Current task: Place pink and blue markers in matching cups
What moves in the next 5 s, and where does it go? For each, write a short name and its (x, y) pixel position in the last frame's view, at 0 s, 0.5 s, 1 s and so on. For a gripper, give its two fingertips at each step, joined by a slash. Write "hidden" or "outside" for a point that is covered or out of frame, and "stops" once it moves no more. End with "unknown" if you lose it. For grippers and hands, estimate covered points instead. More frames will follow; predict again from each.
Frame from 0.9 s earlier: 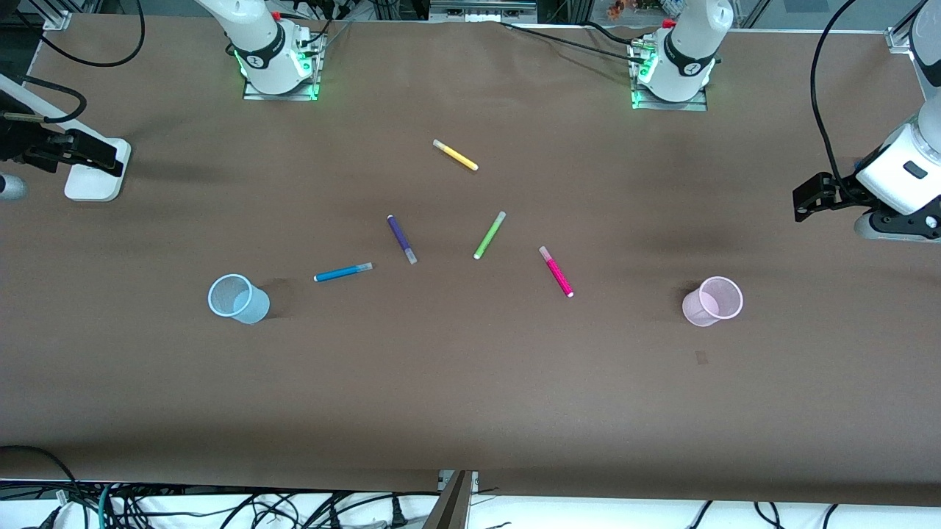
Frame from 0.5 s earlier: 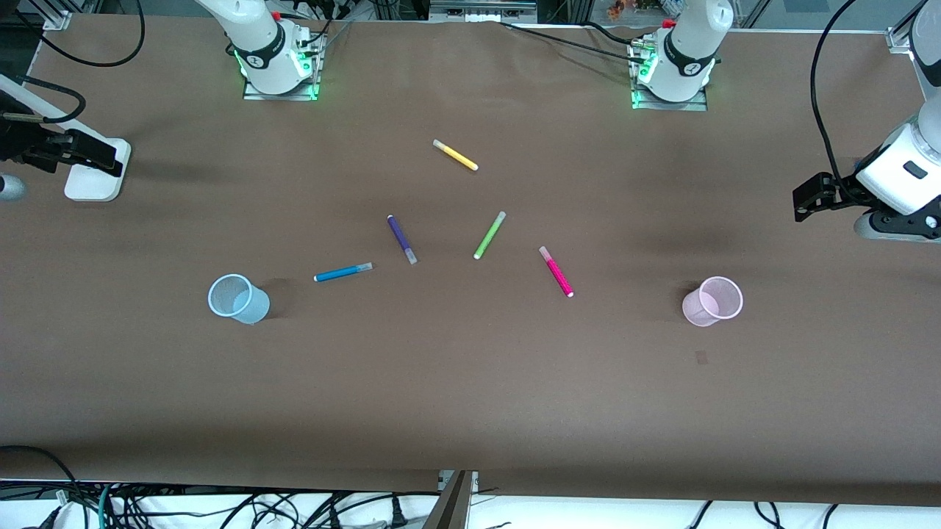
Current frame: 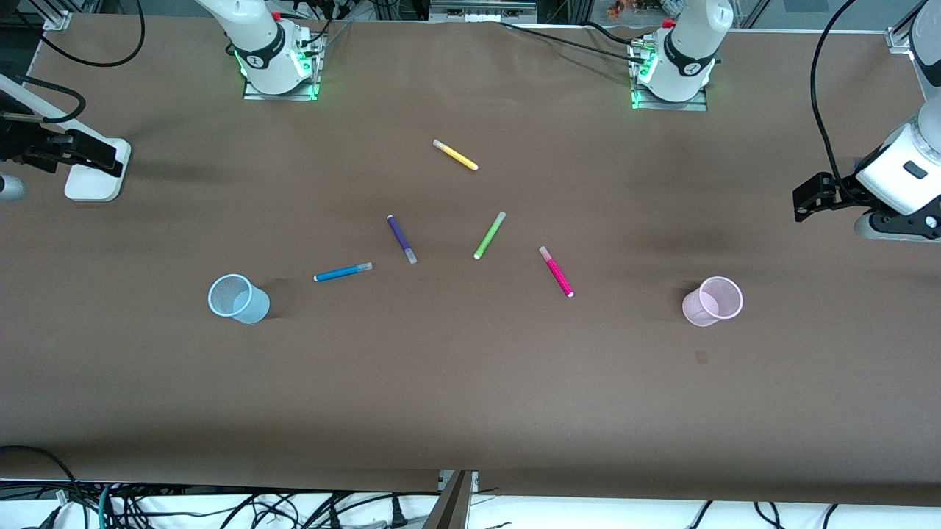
robot's left gripper: (799, 216)/(862, 219) (799, 216)/(862, 219) (800, 216)/(863, 219) (800, 216)/(863, 219) (800, 216)/(863, 219) (793, 216)/(855, 221) (726, 236)/(778, 245) (651, 257)/(699, 257) (575, 257)/(616, 246) (535, 250)/(571, 236) (526, 250)/(559, 238)
robot's right gripper: (57, 167)/(117, 171) (73, 171)/(133, 173) (124, 192)/(179, 191) (178, 213)/(228, 205) (214, 235)/(258, 216) (256, 242)/(293, 218) (290, 251)/(321, 222) (321, 262)/(348, 233) (338, 276)/(362, 247) (343, 282)/(365, 251) (347, 283)/(363, 257)

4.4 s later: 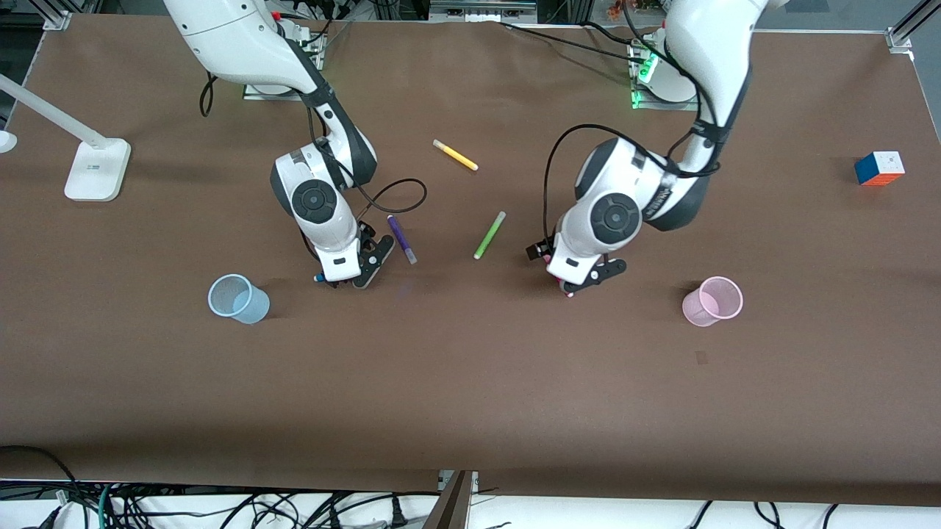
blue marker: (343, 272) hidden hidden hidden hidden (269, 272) (246, 267) (240, 274) (235, 281) (235, 287) (236, 294)
pink marker: (556, 272) (556, 273) (556, 275) (556, 276) (593, 267) hidden hidden hidden (725, 298) hidden hidden
robot's left gripper: (539, 251)/(575, 236) (526, 249)/(559, 236) (531, 256)/(551, 248) (540, 255)/(546, 252) (580, 237)/(588, 235) (656, 219)/(665, 220) (724, 213)/(732, 217) (764, 231)/(771, 236) (764, 252)/(771, 257) (752, 249)/(778, 268) (731, 248)/(778, 267)
robot's right gripper: (343, 281)/(365, 250) (345, 284)/(363, 255) (354, 274)/(358, 268) (341, 286)/(345, 280) (312, 283)/(316, 276) (277, 280)/(279, 272) (257, 275)/(258, 267) (242, 272)/(243, 264) (243, 286)/(244, 278) (238, 288)/(239, 280) (237, 299)/(240, 278)

